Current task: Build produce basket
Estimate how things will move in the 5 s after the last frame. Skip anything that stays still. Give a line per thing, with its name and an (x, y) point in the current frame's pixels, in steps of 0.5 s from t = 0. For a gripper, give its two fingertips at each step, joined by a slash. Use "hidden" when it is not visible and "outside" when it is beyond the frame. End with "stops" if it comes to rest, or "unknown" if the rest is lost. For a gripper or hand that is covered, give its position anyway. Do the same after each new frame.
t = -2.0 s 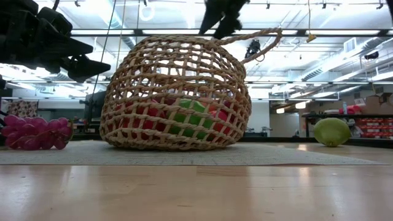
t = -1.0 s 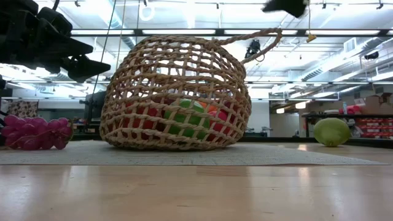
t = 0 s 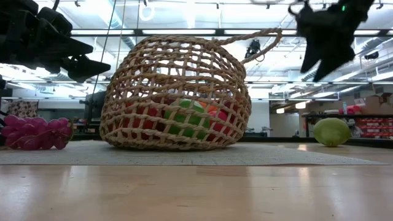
green pear: (332, 132) (332, 132) (332, 132) (332, 132) (332, 132) (332, 132) (332, 132) (332, 132) (334, 132) (334, 130) (319, 121)
robot's right gripper: (302, 73)/(314, 83) (290, 94)/(307, 100) (283, 96)/(301, 101) (276, 99)/(294, 102) (280, 105)/(297, 106) (280, 108)/(296, 108) (278, 108)/(296, 108) (298, 123)/(318, 120) (314, 136)/(336, 131) (316, 139)/(336, 136) (310, 136)/(327, 134)

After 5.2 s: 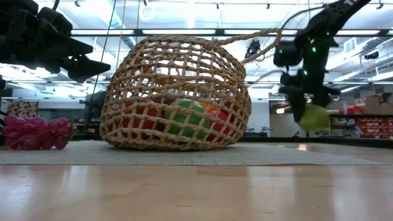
green pear: (313, 118) (290, 79) (268, 40) (245, 1) (234, 4) (223, 7) (218, 10) (218, 11) hidden hidden hidden
robot's right gripper: (296, 123)/(312, 122) (261, 68)/(275, 74) (241, 7)/(248, 25) outside outside (212, 8)/outside (210, 4)/outside outside outside/(215, 9) outside outside

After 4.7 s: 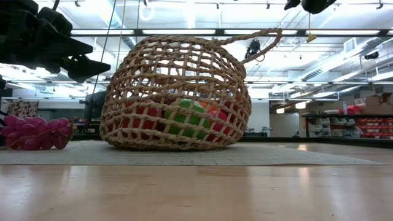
green pear: hidden hidden hidden hidden hidden (178, 45) (171, 76) (176, 88) (184, 96) (192, 105) (192, 105)
robot's right gripper: outside outside outside outside outside (165, 39)/(172, 47) (162, 71)/(163, 76) (175, 81)/(178, 90) (182, 30)/(182, 46) outside/(204, 6) outside/(374, 30)

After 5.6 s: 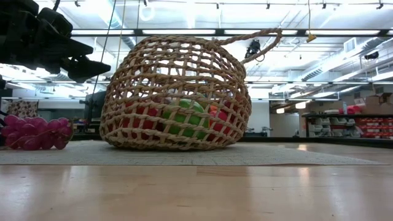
robot's right gripper: outside outside outside outside outside outside outside outside (271, 43)/(232, 29) outside outside

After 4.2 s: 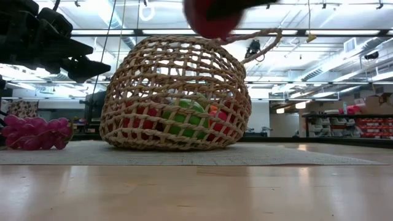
red apple: (213, 12) hidden hidden hidden hidden hidden hidden (225, 0) (225, 0) (223, 3) (219, 6)
robot's right gripper: (210, 16)/(193, 11) outside outside outside outside outside outside outside (222, 1)/outside (219, 9)/outside (212, 18)/(206, 0)

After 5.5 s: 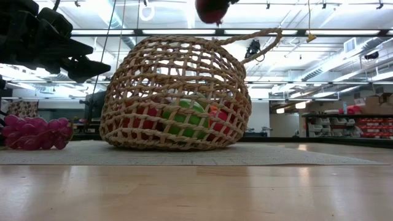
red apple: (212, 9) (208, 14) (207, 11) (195, 14) (188, 53) (186, 74) (185, 86) (182, 94) (179, 102) (177, 107) (177, 107)
robot's right gripper: (199, 11)/(204, 7) (192, 2)/(202, 25) outside/(199, 21) outside/(188, 22) (172, 50)/(185, 67) (177, 80)/(190, 91) (174, 68)/(187, 81) outside/(208, 17) outside outside outside

